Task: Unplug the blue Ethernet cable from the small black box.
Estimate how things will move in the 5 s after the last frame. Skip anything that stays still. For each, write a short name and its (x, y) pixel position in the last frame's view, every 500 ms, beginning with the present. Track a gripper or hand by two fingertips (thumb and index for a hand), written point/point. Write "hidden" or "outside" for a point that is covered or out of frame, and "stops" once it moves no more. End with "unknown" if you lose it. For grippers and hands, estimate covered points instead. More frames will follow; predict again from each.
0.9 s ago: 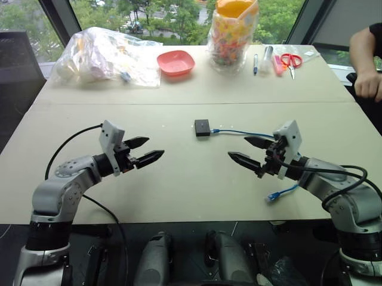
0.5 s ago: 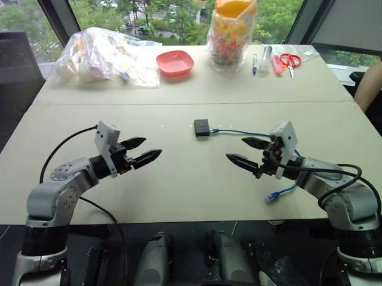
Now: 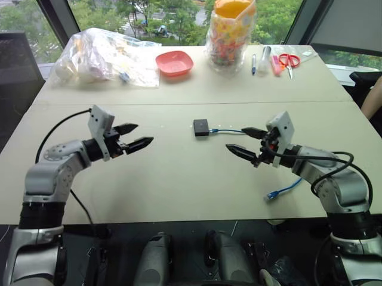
small black box: (202, 127) (199, 123) (197, 118) (197, 100) (194, 102) (188, 103) (186, 97) (190, 94) (190, 94) (189, 98) (190, 106)
blue Ethernet cable: (270, 155) (267, 152) (264, 150) (264, 139) (263, 140) (257, 142) (258, 137) (262, 132) (266, 132) (270, 134) (286, 141)
left gripper: (138, 125)/(154, 138) (136, 115)/(151, 126) (134, 104)/(148, 115) (151, 92)/(162, 98) (176, 93)/(182, 98) (188, 93)/(190, 97) (186, 85)/(188, 90) (190, 80)/(192, 84) (190, 80)/(192, 85) (189, 85)/(193, 89) (192, 94)/(196, 98)
right gripper: (241, 129)/(225, 145) (227, 126)/(217, 137) (214, 123)/(209, 128) (210, 105)/(208, 110) (207, 107)/(204, 111) (216, 104)/(205, 118) (211, 99)/(201, 111) (201, 95)/(198, 98) (203, 93)/(200, 96) (212, 96)/(210, 98) (236, 100)/(234, 103)
human hand: outside outside outside outside outside (334, 68)/(333, 74) (339, 74)/(337, 81) (333, 69)/(328, 72) (340, 71)/(335, 73) (344, 75)/(340, 78) (343, 75)/(339, 78)

